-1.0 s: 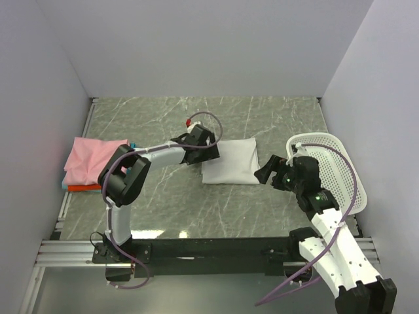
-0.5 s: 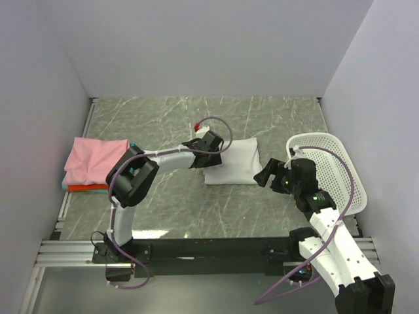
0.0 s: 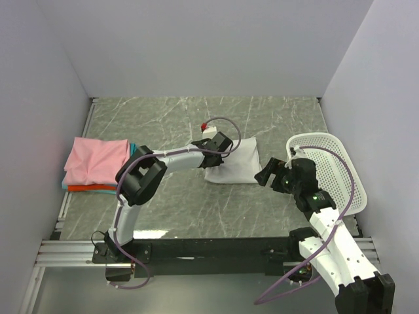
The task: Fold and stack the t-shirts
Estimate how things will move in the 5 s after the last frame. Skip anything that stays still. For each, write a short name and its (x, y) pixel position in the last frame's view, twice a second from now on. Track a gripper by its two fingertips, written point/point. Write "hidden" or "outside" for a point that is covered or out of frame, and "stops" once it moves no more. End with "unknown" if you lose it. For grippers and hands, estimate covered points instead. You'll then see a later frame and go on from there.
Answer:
folded white t-shirt: (232, 162) (207, 163) (180, 159) (152, 155) (131, 151) (116, 149) (109, 152) (106, 159) stops
robot's left gripper: (213, 162)/(213, 162) (189, 159)/(189, 159) (161, 151)/(161, 151) (140, 145)/(140, 145) (118, 141)/(119, 141) (103, 135)/(103, 135) (92, 136)/(92, 136) (78, 142)/(88, 144) (65, 118)/(93, 120) (87, 120)/(112, 110) (123, 154)/(143, 142)

